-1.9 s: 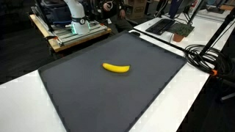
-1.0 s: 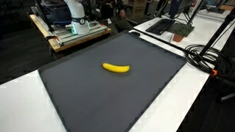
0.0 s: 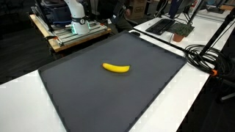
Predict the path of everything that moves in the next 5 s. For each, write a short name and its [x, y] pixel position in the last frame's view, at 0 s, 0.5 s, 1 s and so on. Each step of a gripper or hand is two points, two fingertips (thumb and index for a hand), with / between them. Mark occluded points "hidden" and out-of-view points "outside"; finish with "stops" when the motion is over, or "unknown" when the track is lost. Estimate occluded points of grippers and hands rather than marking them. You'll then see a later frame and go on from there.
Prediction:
human hand on the left: outside outside [117, 11]/[118, 14] [117, 12]/[118, 16] [117, 13]/[118, 17] [118, 15]/[118, 18] [119, 16]/[119, 19] [118, 16]/[119, 19] [118, 15]/[119, 18] [119, 15]/[120, 18] [119, 17]/[120, 20]
human hand on the right: [126, 13]/[128, 16] [125, 13]/[127, 16] [124, 13]/[125, 16] [124, 13]/[125, 16] [124, 13]/[125, 16] [124, 13]/[125, 16] [124, 14]/[125, 17] [124, 14]/[125, 17] [124, 15]/[125, 18] [123, 17]/[125, 20] [123, 17]/[124, 20]
gripper: [113, 22]/[116, 23] [120, 27]/[119, 27] [120, 27]/[118, 27] [127, 34]/[122, 32] [135, 42]/[126, 37] [131, 45]/[123, 39] [132, 55]/[124, 48] [136, 60]/[127, 53] [135, 62]/[127, 55] [134, 64]/[126, 57] [135, 66]/[126, 60]

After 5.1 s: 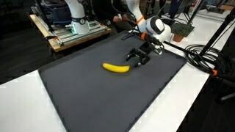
yellow banana: [116, 68] [116, 68] [116, 68] [118, 68] [118, 66] [119, 64] stops
gripper: [134, 67]/[127, 61] [135, 70]/[127, 64] [133, 71]/[127, 66] [131, 70]/[129, 69] [131, 70]/[130, 69] [132, 68]/[131, 66] [132, 65]/[131, 64] stops

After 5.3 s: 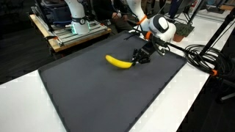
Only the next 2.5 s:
yellow banana: [119, 63] [120, 65] [119, 67] stops
human hand on the left: [118, 14]/[119, 18] [118, 15]/[119, 18] [117, 16]/[119, 19] [117, 16]/[118, 19] [117, 4]/[118, 7] outside
gripper: [132, 65]/[131, 64] [134, 68]/[132, 67] [132, 70]/[131, 69] [131, 71]/[130, 70] [135, 71]/[129, 66] [150, 55]/[138, 50]

